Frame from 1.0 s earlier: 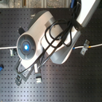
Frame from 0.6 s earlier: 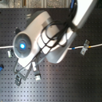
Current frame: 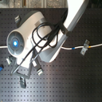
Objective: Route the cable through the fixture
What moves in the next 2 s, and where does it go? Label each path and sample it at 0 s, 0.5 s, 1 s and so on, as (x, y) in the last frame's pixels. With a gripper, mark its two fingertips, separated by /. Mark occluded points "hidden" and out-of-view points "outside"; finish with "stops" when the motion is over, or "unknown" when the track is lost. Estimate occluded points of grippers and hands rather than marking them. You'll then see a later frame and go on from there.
robot's right gripper: (33, 47)/(33, 46) (32, 46)/(32, 44) (29, 44)/(28, 43) (28, 45)/(28, 44) (28, 47)/(28, 46)

